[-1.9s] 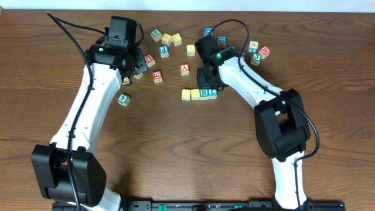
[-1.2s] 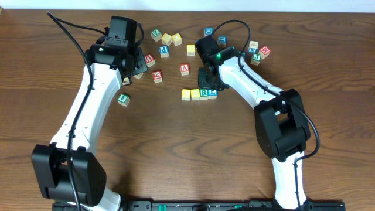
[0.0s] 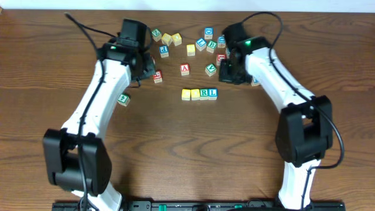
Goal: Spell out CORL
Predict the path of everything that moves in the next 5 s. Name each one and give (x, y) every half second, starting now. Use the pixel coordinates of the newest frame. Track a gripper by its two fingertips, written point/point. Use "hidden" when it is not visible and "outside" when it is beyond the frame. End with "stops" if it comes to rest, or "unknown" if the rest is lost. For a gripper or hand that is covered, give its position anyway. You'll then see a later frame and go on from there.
robot's left gripper: (141, 73)/(142, 72) (156, 83)/(157, 83) (169, 91)/(170, 91) (171, 89)/(172, 89) (174, 93)/(175, 92) (179, 91)/(180, 91) (181, 92)/(182, 92) (181, 92)/(182, 92) (181, 91)/(182, 91) (180, 91)/(181, 91) (171, 90)/(172, 90)
robot's right gripper: (229, 80)/(229, 80) (231, 96)/(231, 96) (226, 97)/(226, 97) (221, 98)/(221, 98) (219, 96)/(219, 96) (219, 96)/(219, 96) (217, 96)/(217, 96) (217, 95)/(218, 95) (218, 96)/(218, 96) (218, 95)/(219, 95) (226, 92)/(227, 92)

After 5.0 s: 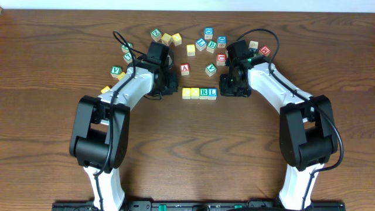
robot's left gripper: (171, 90)/(172, 90) (148, 82)/(149, 82) (99, 78)/(126, 68) (98, 78)/(127, 68) (98, 78)/(127, 68) (98, 79)/(127, 68) (98, 79)/(127, 68) (98, 78)/(127, 68) (98, 78)/(127, 68) (98, 79)/(127, 68) (84, 62)/(117, 54)
robot's right gripper: (226, 92)/(227, 92) (235, 84)/(237, 84) (246, 69)/(270, 71) (270, 70)/(306, 72) (275, 84)/(313, 86) (279, 73)/(318, 73) (283, 107)/(318, 109) (275, 118)/(307, 119) stops

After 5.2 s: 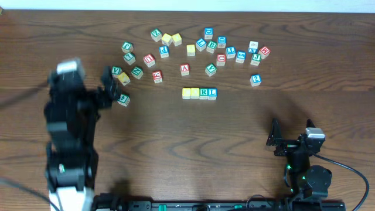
robot's left gripper: (74, 79)/(107, 70) (84, 115)/(115, 109) (88, 123)/(119, 118) stops

